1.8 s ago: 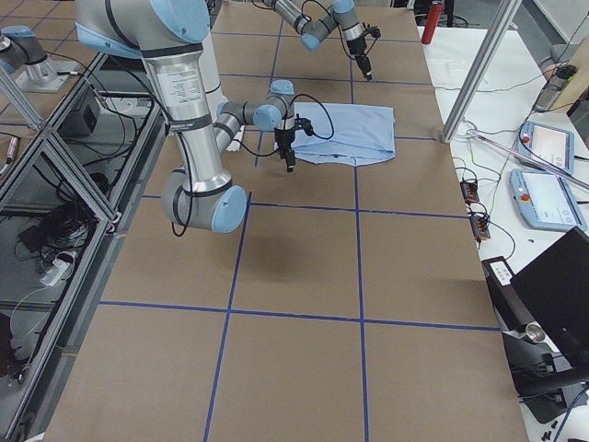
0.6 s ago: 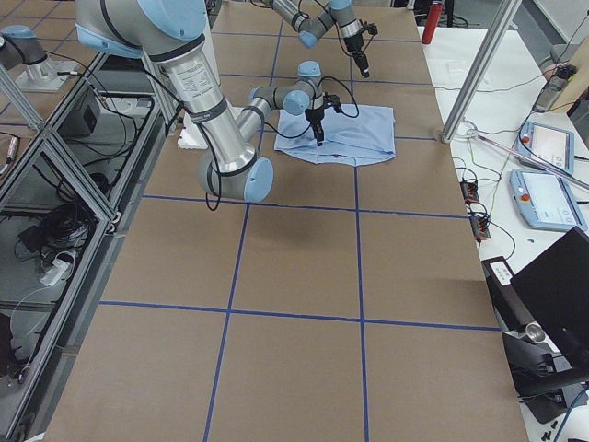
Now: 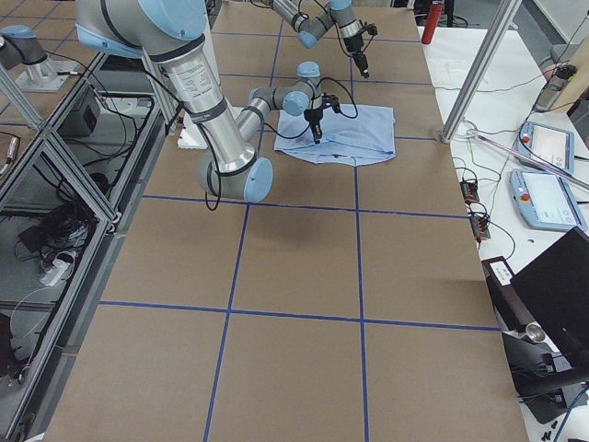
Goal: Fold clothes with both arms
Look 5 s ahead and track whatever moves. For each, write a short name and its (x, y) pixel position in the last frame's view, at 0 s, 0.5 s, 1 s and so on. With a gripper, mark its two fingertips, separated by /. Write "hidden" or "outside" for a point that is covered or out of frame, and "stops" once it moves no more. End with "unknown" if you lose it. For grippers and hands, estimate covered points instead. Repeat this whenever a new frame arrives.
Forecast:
robot's right gripper: (316, 141)/(317, 144) (312, 144)/(312, 144) (309, 146)/(309, 146) (309, 142)/(311, 149) (299, 131)/(292, 144) (291, 135)/(279, 146) (285, 136)/(273, 147) (292, 138)/(280, 148) (290, 140)/(278, 150) stops

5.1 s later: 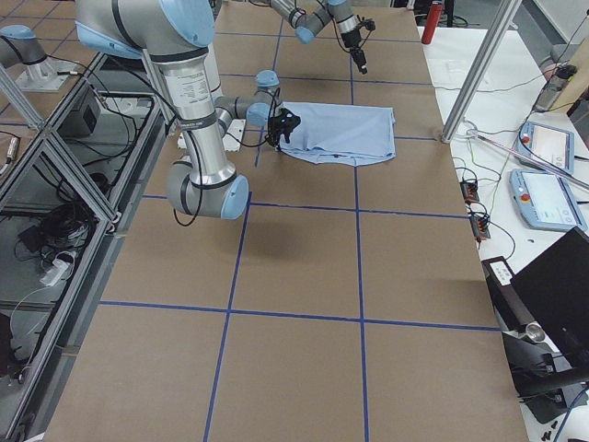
light blue shirt: (337, 134) (336, 135) (335, 136) (334, 137) (334, 137) (334, 137) (334, 137) (334, 137) (331, 136) (321, 135) (315, 134)
robot's left gripper: (362, 72)/(365, 75) (362, 72)/(365, 74) (361, 72)/(364, 74) (331, 79)/(336, 79) (288, 102)/(295, 103) (274, 108)/(279, 110) (271, 109)/(275, 111) (271, 109)/(271, 109) (269, 103)/(269, 103) (250, 87)/(250, 87) (278, 70)/(278, 70)
robot's right gripper: (288, 143)/(279, 150) (286, 146)/(284, 147) (287, 143)/(286, 143) (281, 143)/(280, 144) (280, 143)/(279, 144) (280, 143)/(279, 143) (281, 142)/(280, 143) (281, 141)/(280, 141) (281, 139)/(280, 139) (268, 130)/(268, 130) (291, 119)/(290, 120)

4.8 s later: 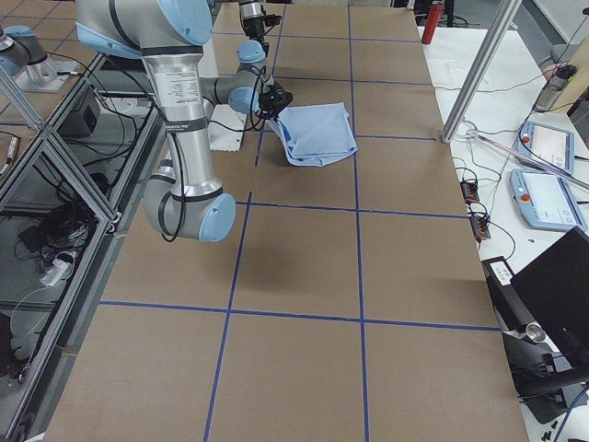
light blue shirt: (314, 134) (319, 134) (323, 133) (325, 133) stops
robot's left gripper: (263, 73)/(263, 73) (303, 72)/(303, 72) (317, 76)/(317, 76) (337, 83)/(337, 83) (362, 86)/(365, 88) (358, 79)/(361, 80) (355, 76)/(358, 77) (354, 76)/(357, 78) (354, 75)/(357, 77) (361, 42)/(360, 46) (361, 4)/(359, 9)
robot's right gripper: (277, 120)/(276, 121) (316, 118)/(315, 119) (331, 122)/(331, 123) (346, 128)/(345, 129) (368, 125)/(361, 136) (362, 125)/(352, 140) (335, 131)/(333, 135) (352, 138)/(352, 138) (385, 151)/(385, 151) (391, 185)/(391, 185) (377, 224)/(377, 224)

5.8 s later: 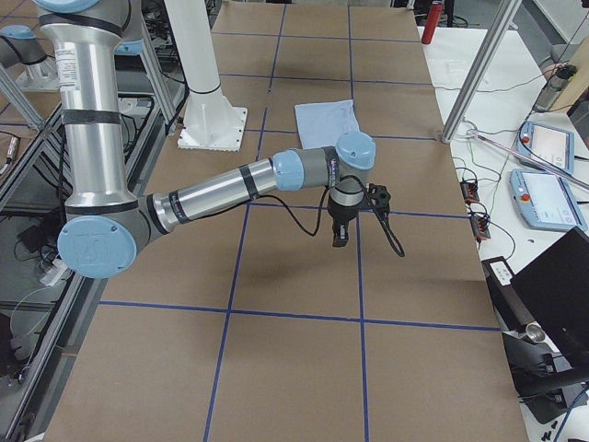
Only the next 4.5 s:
robot's left gripper: outside/(343, 1) outside outside stops
robot's right gripper: (336, 231)/(337, 244) (332, 229)/(332, 256) (331, 234)/(332, 262) (330, 245)/(329, 273) (320, 256)/(316, 285) (318, 258)/(312, 287) (320, 257)/(315, 286) (321, 255)/(315, 284) (323, 252)/(318, 281) (323, 250)/(318, 279)

